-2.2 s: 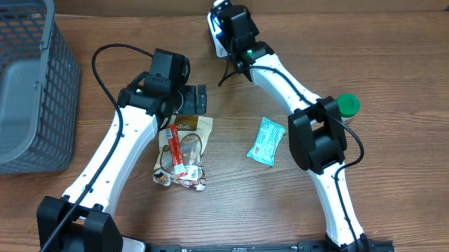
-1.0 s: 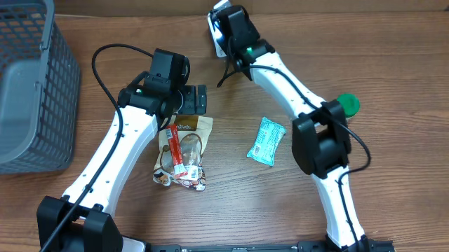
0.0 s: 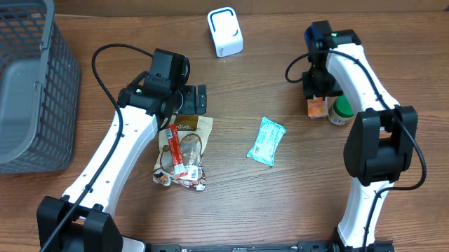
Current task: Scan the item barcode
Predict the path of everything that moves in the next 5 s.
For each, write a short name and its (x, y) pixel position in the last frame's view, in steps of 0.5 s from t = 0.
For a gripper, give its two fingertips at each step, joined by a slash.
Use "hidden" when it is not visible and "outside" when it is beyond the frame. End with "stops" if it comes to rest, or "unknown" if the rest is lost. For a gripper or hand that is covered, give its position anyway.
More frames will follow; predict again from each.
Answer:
teal packet: (267, 141) (267, 141) (267, 141) (263, 140) (257, 138) (253, 137) stops
robot's left gripper: (167, 98)/(201, 98) (167, 98)/(201, 98) (167, 98)/(201, 98) (167, 98)/(201, 98) (167, 98)/(201, 98) (167, 98)/(201, 98) (168, 95)/(203, 95) (220, 114)/(220, 114) (234, 128)/(235, 128) (235, 134)/(235, 134) (234, 135)/(234, 135)
robot's right gripper: (313, 98)/(330, 95) (296, 107)/(312, 106) (299, 134)/(299, 134) (264, 151)/(265, 151) (243, 139)/(249, 139) (257, 134)/(274, 134) (264, 129)/(289, 131) (267, 125)/(290, 130) (262, 133)/(280, 138) (260, 134)/(273, 139) (263, 136)/(265, 137)

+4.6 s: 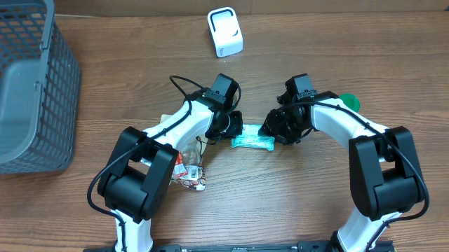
teal packet: (253, 137) (253, 137) (253, 137) (252, 140) (252, 139) (254, 135) (256, 137) (257, 139) (257, 139) (257, 138) (256, 100)
robot's left gripper: (235, 134)/(235, 134) (234, 135)/(235, 135) (231, 135)/(235, 135) (224, 113)/(237, 111) (153, 93)/(168, 88) (114, 100)/(146, 87) stops
robot's right gripper: (260, 134)/(271, 139) (263, 136)/(265, 137) (264, 137)/(265, 138) (264, 138)/(264, 138) (262, 134)/(263, 134) (267, 132)/(268, 132) (268, 134)/(269, 134) (269, 135)/(269, 135) (269, 136)/(269, 136) (268, 135)/(269, 135) (267, 126)/(268, 125)

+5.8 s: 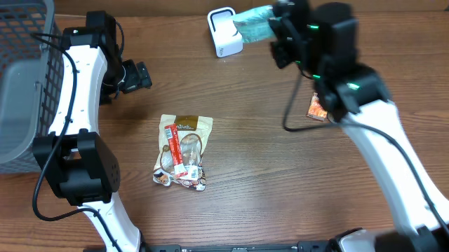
teal packet: (255, 24) (242, 17) (241, 15) (235, 18) (236, 29) (248, 40) (265, 65) (282, 93) (293, 111) stops
robot's right gripper: (273, 21)/(274, 21) (248, 18)/(248, 18) (247, 10)/(248, 10) (239, 16)/(239, 16) (238, 27)/(239, 26) (249, 30)/(249, 29) (283, 83)/(284, 83) (303, 100)/(307, 99) (279, 103)/(294, 103) (215, 145)/(226, 141) (178, 162)/(190, 153)

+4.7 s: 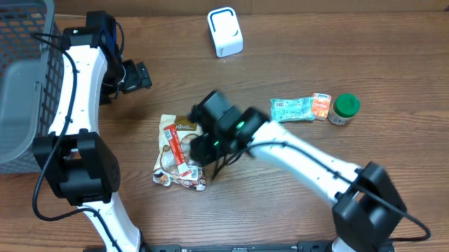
red stick sachet: (177, 150) (178, 151) (178, 152) (179, 152) (198, 149) (222, 163) (232, 177) (234, 181) (233, 180) (233, 175) (240, 155)
robot's right gripper: (195, 157)/(207, 150) (176, 161)/(188, 152) (181, 168)/(188, 164) (185, 167)/(185, 167) (201, 159)/(201, 159) (245, 188)/(245, 188) (255, 199)/(255, 199) (252, 198)/(252, 198) (251, 198)/(251, 198) (251, 198)/(251, 198) (257, 170)/(257, 170)

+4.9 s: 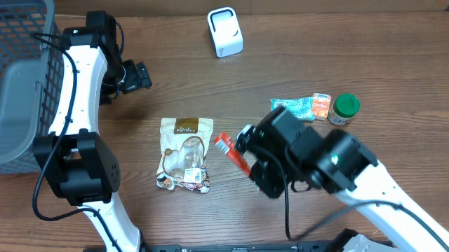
red stick sachet: (237, 158) (252, 143) (261, 105) (267, 59) (269, 21) (258, 11) (246, 13) (241, 20) (236, 26) (236, 24) (237, 19)
robot's right gripper: (253, 179)/(253, 179) (264, 157)/(264, 157) (265, 134)/(265, 134) (280, 83)/(280, 83) (278, 45)/(278, 45) (279, 29)/(279, 29) (261, 19)/(261, 19) (263, 29)/(263, 29) (250, 36)/(250, 36) (252, 36)/(252, 36) (246, 37)/(246, 37)

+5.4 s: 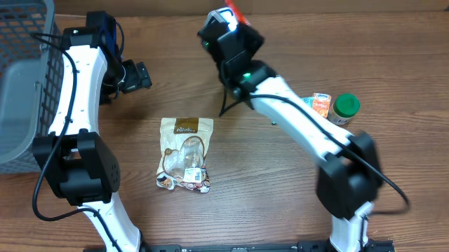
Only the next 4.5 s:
red stick sachet: (238, 15) (270, 65) (295, 104) (303, 109) stops
beige and brown snack pouch: (184, 155) (184, 155) (184, 155) (184, 155) (184, 155) (184, 155) (184, 155) (184, 155) (192, 148) (213, 133)
robot's right gripper: (252, 30)/(252, 30) (274, 91)/(274, 91) (297, 120)/(297, 120) (301, 123)/(310, 122) (292, 121)/(316, 120) (266, 114)/(289, 111) (197, 126)/(220, 118) (188, 142)/(210, 133) (199, 143)/(223, 135) (230, 120)/(259, 127)

